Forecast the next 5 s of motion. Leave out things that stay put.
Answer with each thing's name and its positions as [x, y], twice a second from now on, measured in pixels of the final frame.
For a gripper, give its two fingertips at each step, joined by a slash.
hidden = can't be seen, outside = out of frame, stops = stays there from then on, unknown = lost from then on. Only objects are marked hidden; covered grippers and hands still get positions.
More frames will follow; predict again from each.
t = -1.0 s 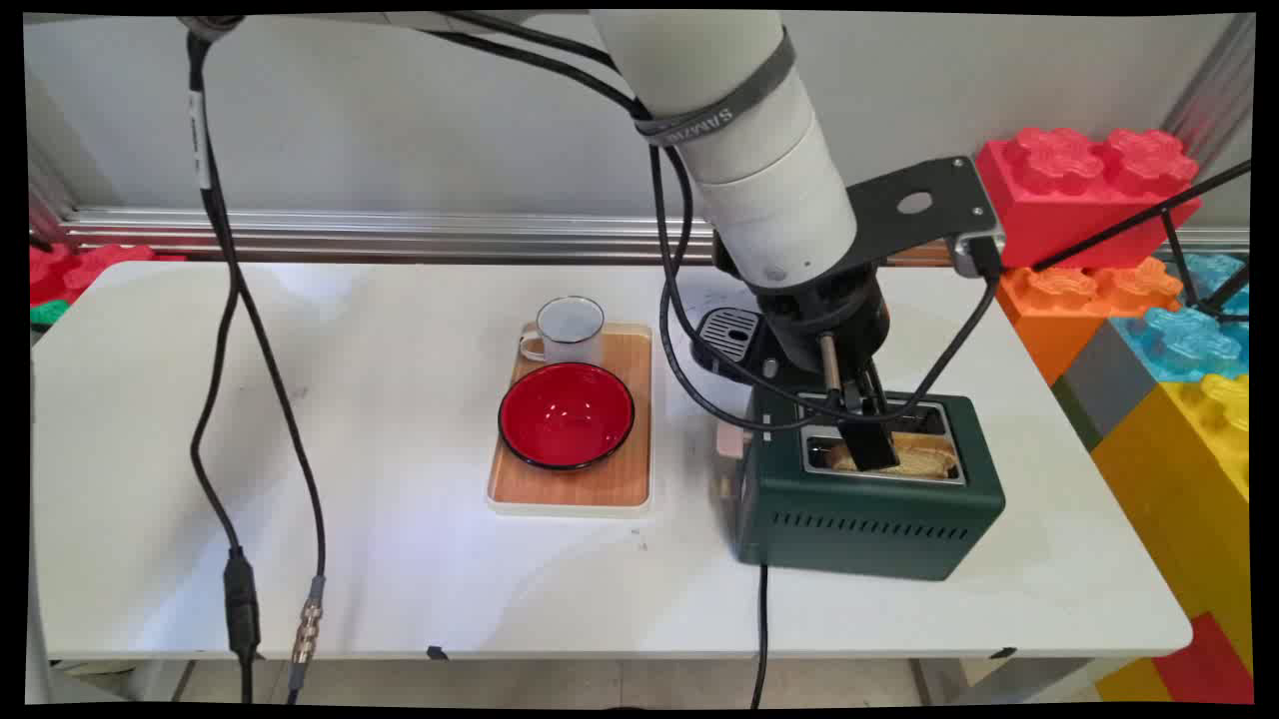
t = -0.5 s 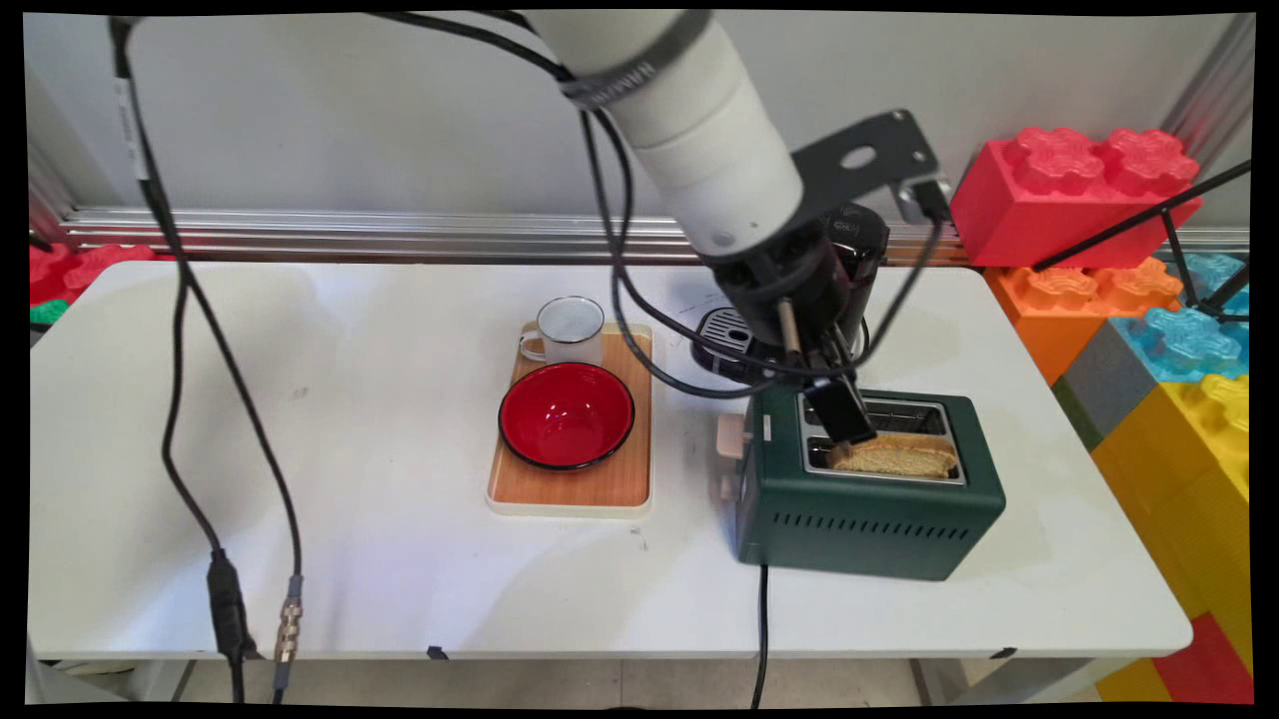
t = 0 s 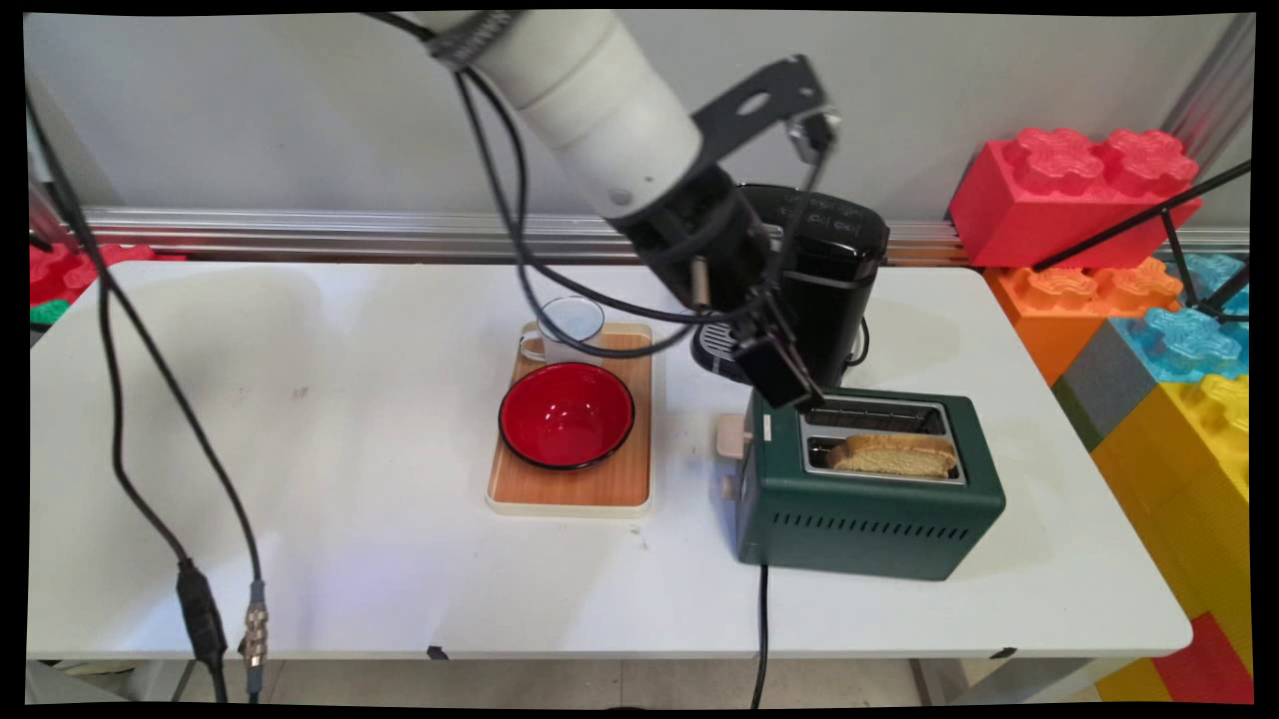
beige toaster lever: [729, 435] [729, 435] [729, 435] [729, 435] [729, 435] [729, 435] [729, 437] [729, 442] [729, 449] [727, 462] [725, 469]
black robot gripper: [805, 405]/[799, 334] [760, 402]/[758, 326] [741, 417]/[741, 336] [747, 396]/[749, 370] [749, 397]/[752, 389] [749, 409]/[753, 400] [748, 420]/[752, 410] [743, 428]/[747, 419] [738, 437]/[742, 429] [731, 450]/[736, 440] [727, 457]/[731, 447]

